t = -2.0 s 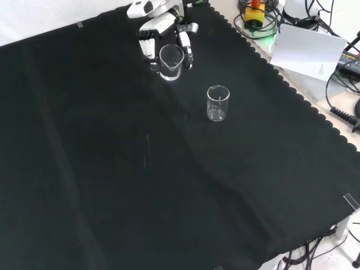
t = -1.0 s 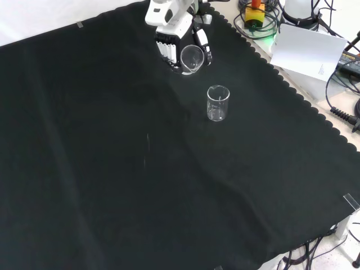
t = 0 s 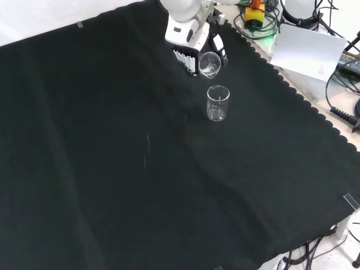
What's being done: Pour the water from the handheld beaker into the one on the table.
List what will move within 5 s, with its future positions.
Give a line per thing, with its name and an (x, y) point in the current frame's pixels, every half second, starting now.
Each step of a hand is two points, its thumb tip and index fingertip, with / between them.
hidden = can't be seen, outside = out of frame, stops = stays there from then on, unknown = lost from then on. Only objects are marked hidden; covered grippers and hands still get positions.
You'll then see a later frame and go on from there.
clear glass beaker: (208, 62) (210, 64) (212, 67) (213, 69) (214, 70) stops
white five-fingered robot hand: (224, 65)/(196, 77) (227, 66)/(199, 79) (229, 68)/(201, 83) (229, 70)/(201, 86) (230, 70)/(201, 87) (231, 71)/(201, 88) stops

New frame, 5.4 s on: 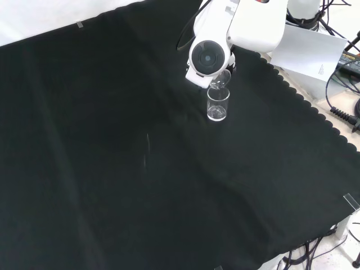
clear glass beaker: (215, 71) (215, 71) (215, 71) (215, 71) (215, 70) (214, 70) (214, 70) (214, 70) (215, 70) (214, 70) (210, 66)
white five-fingered robot hand: (233, 71)/(202, 88) (233, 71)/(202, 87) (233, 71)/(202, 87) (233, 71)/(202, 86) (233, 70)/(202, 86) (232, 69)/(201, 85) (232, 69)/(200, 84) (232, 69)/(201, 86) (231, 69)/(201, 88) (230, 69)/(200, 88) (226, 67)/(196, 84)

